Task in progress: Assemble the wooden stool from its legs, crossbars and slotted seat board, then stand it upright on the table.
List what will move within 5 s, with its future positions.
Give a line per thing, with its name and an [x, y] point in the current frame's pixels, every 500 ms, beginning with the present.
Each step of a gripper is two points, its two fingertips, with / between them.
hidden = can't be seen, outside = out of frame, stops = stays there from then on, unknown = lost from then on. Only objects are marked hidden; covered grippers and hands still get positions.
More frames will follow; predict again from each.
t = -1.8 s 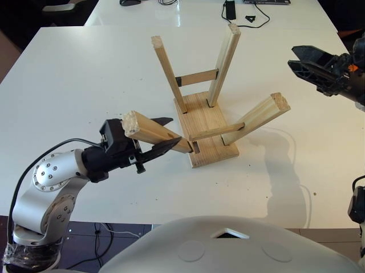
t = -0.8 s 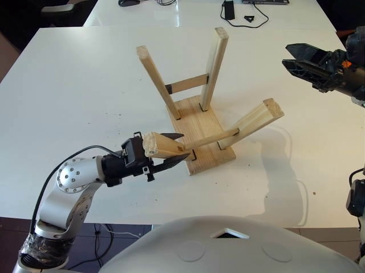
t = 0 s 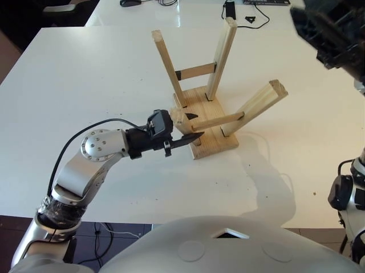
wooden stool: [210, 97] [208, 87] [206, 89] [206, 86] [204, 84] [204, 82] [201, 81] [201, 81] [203, 83] [201, 88] [203, 95]
left gripper: [198, 116]/[205, 133] [201, 103]/[209, 118] [199, 104]/[206, 118] [198, 101]/[205, 115] [197, 99]/[204, 114] [196, 98]/[202, 113] [193, 97]/[199, 112] [193, 98]/[200, 112] [194, 100]/[200, 116] [190, 111]/[197, 127] [199, 126]/[207, 143]
right gripper: [302, 0]/[291, 8] [216, 62]/[200, 77] [208, 82]/[194, 100] [293, 24]/[279, 31] [289, 31]/[279, 40] [276, 64]/[265, 73] [262, 73]/[251, 80] [275, 76]/[263, 78] [256, 76]/[251, 83] [233, 82]/[235, 94] [238, 89]/[236, 101]

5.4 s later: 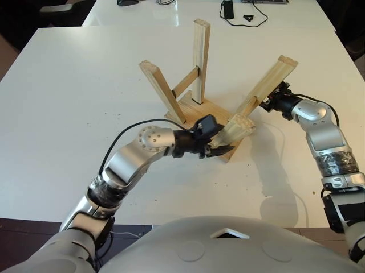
wooden stool: [214, 101] [215, 100] [212, 101] [211, 103] [211, 104] [213, 106] [214, 101] [207, 119] [199, 120] [203, 119] [208, 121]
left gripper: [225, 127]/[234, 147] [154, 123]/[166, 136] [140, 102]/[151, 114] [156, 124]/[164, 139] [153, 130]/[164, 144] [151, 126]/[162, 140] [143, 119]/[156, 135] [147, 142]/[156, 161] [152, 158]/[161, 176] [159, 154]/[168, 169] [164, 158]/[171, 170]
right gripper: [259, 86]/[249, 98] [276, 107]/[266, 121] [255, 127]/[250, 142] [257, 113]/[250, 127] [266, 120]/[260, 135] [256, 138]/[251, 153] [267, 126]/[265, 146] [265, 130]/[262, 150] [251, 145]/[246, 166] [241, 153]/[236, 170] [240, 157]/[237, 169]

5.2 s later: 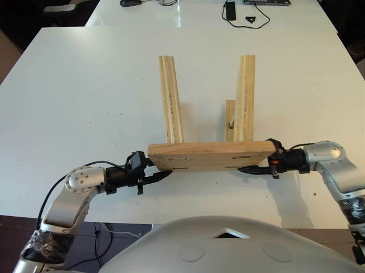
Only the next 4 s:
wooden stool: [210, 122] [202, 71] [195, 20] [197, 34] [198, 47] stops
left gripper: [167, 159]/[173, 171] [145, 97]/[145, 87] [124, 35]/[118, 3] [130, 37]/[131, 14] [136, 39]/[143, 25] [111, 74]/[135, 72] [118, 93]/[143, 94] [126, 95]/[151, 96] [133, 94]/[157, 95]
right gripper: [240, 159]/[237, 169] [252, 102]/[254, 91] [265, 44]/[270, 13] [281, 24]/[281, 7] [298, 4]/[293, 1] [302, 43]/[286, 40] [282, 82]/[263, 83] [267, 91]/[250, 94] [256, 92]/[239, 96]

